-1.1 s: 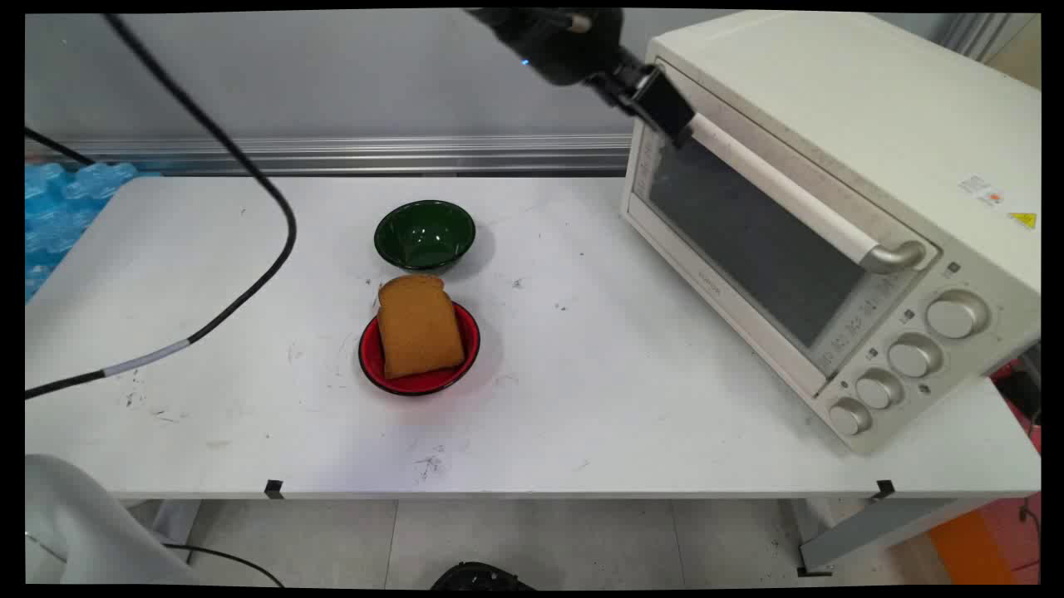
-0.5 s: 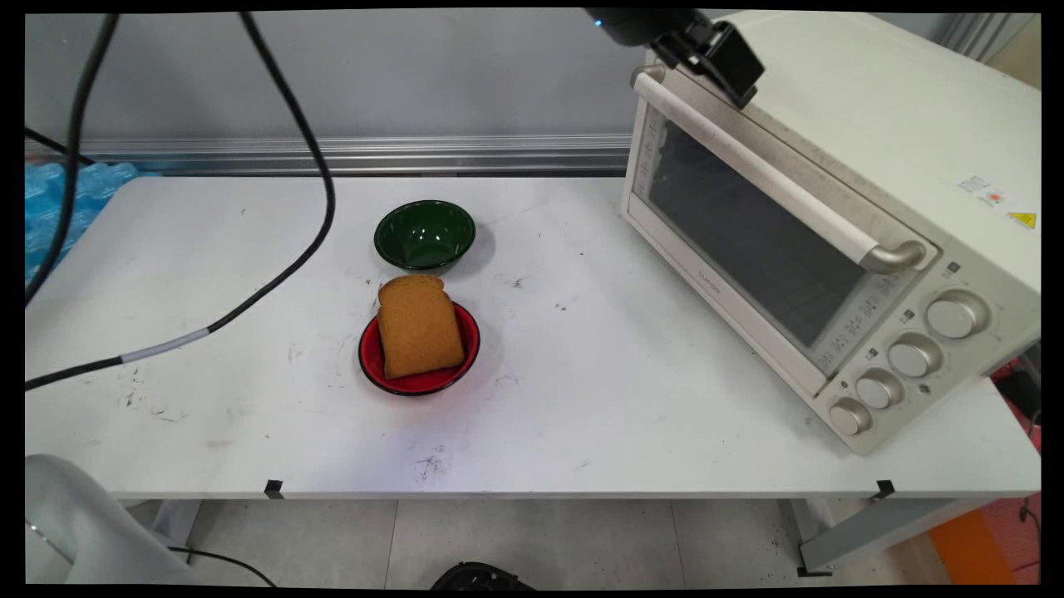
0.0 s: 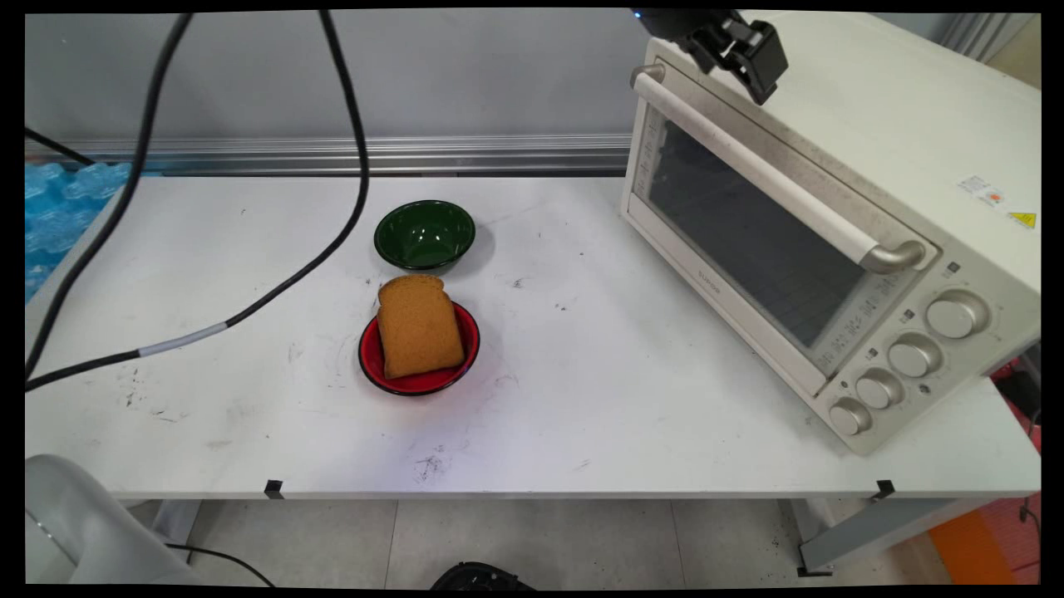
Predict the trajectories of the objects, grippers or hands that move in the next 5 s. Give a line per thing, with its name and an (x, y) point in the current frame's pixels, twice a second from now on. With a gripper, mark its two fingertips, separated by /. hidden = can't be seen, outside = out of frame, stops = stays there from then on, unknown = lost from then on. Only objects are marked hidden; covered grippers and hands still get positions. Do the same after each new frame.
toaster oven door with handle: (750, 228) (750, 228) (750, 228) (748, 229) (739, 236) (729, 243) (719, 250) (710, 259) (703, 268) (696, 276) (689, 284)
black robot gripper: (765, 101)/(755, 93) (758, 115)/(748, 107) (752, 129)/(742, 121) (743, 143)/(733, 136) (726, 162)/(716, 155) (709, 181)/(699, 173) (695, 199)/(685, 191) (682, 219)/(672, 210) (670, 236)/(660, 228) (658, 253)/(648, 245) (648, 266)/(638, 258)

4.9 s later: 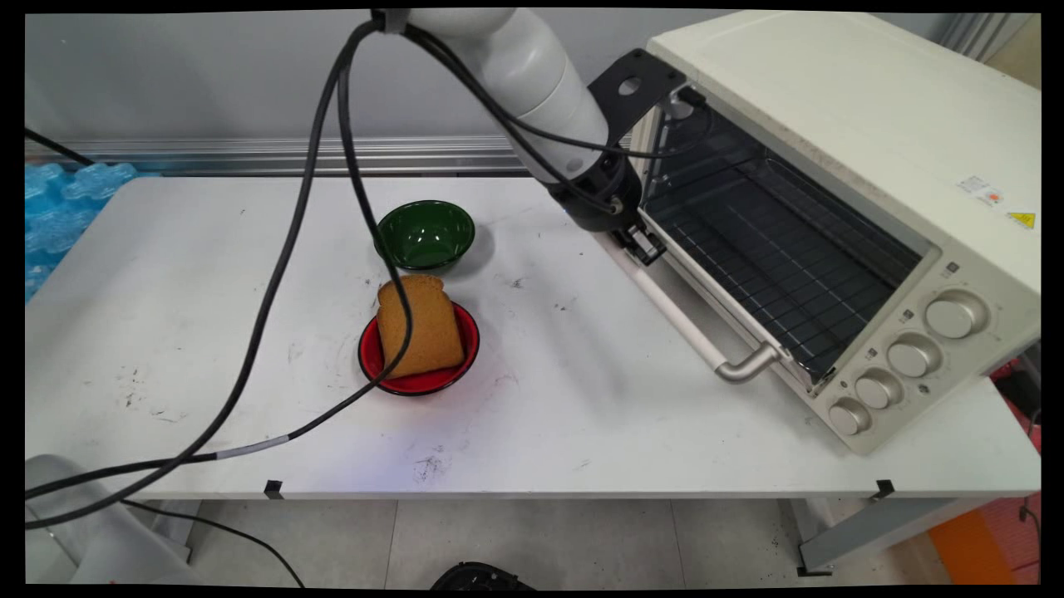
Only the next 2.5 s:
toaster oven door with handle: (690, 282) (684, 292) (677, 300) (672, 307) (665, 317) (660, 326)
black robot gripper: (650, 264)/(640, 256) (638, 280)/(628, 271) (625, 294)/(615, 286) (612, 306)/(602, 298) (593, 319)/(584, 311) (578, 329)/(569, 321)

